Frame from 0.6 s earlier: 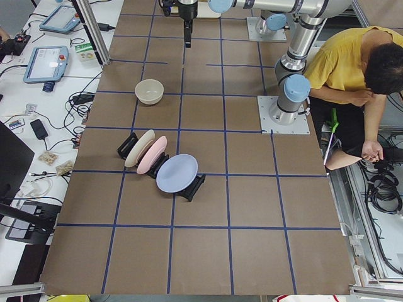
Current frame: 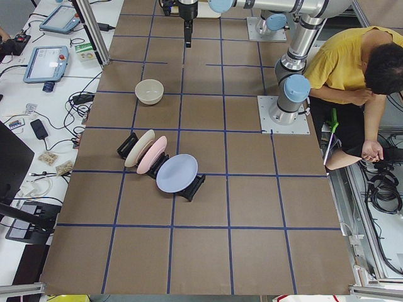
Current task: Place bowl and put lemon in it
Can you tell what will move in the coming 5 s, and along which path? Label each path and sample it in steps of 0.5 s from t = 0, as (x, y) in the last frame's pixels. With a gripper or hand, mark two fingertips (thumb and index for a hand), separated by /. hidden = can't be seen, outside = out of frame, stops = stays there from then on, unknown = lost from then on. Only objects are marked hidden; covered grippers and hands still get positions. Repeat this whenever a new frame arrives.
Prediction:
cream bowl: (149, 92) (149, 92) (149, 92) (149, 92) (149, 92) (149, 92) (149, 92) (157, 82) (168, 66) (177, 55) (183, 58)
left gripper: (188, 48)/(188, 45) (171, 69)/(170, 65) (155, 89)/(152, 85) (148, 102)/(145, 97) (148, 107)/(145, 103) (147, 106)/(145, 103) (147, 105)/(145, 103) (154, 94)/(153, 92) (165, 78)/(164, 76) (176, 66)/(174, 63) (180, 68)/(179, 65)
hand on the left: (369, 92)/(374, 97) (371, 92)/(377, 96) (373, 91)/(379, 95) (376, 94)/(382, 98) (376, 91)/(381, 96) (371, 76)/(378, 79) (366, 61)/(375, 63) (369, 61)/(377, 63) (374, 68)/(383, 70) (375, 81)/(381, 84) (355, 114)/(352, 119)
hand on the right: (382, 157)/(376, 160) (383, 157)/(376, 160) (383, 157)/(377, 160) (383, 157)/(376, 160) (381, 155)/(376, 159) (379, 155)/(373, 159) (377, 154)/(371, 158) (376, 154)/(371, 158) (376, 153)/(371, 157) (379, 151)/(372, 158) (388, 138)/(377, 158)

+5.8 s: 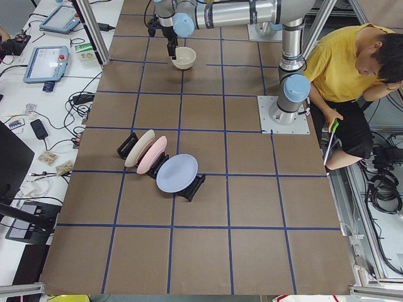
green-handled reacher stick: (331, 137) (332, 139) (333, 141) (333, 142) (336, 160) hidden hidden hidden hidden hidden hidden
left gripper: (174, 60)/(172, 55) (180, 56)/(179, 52) (186, 52)/(186, 48) stops
right gripper: outside outside (181, 56)/(184, 51) (180, 60)/(184, 54) (179, 62)/(184, 55) (179, 55)/(184, 48) (178, 42)/(184, 37) (178, 30)/(183, 26) outside outside outside
hand on the left: (343, 118)/(331, 131) (343, 117)/(333, 131) (343, 117)/(334, 131) (343, 116)/(333, 130) (338, 117)/(332, 131) (344, 101)/(342, 114) (357, 74)/(359, 85) (371, 47)/(376, 56) outside outside outside
hand on the right: (397, 84)/(402, 79) (397, 85)/(402, 80) (398, 87)/(402, 81) (397, 86)/(402, 81) (376, 93)/(376, 94) outside outside outside outside outside outside

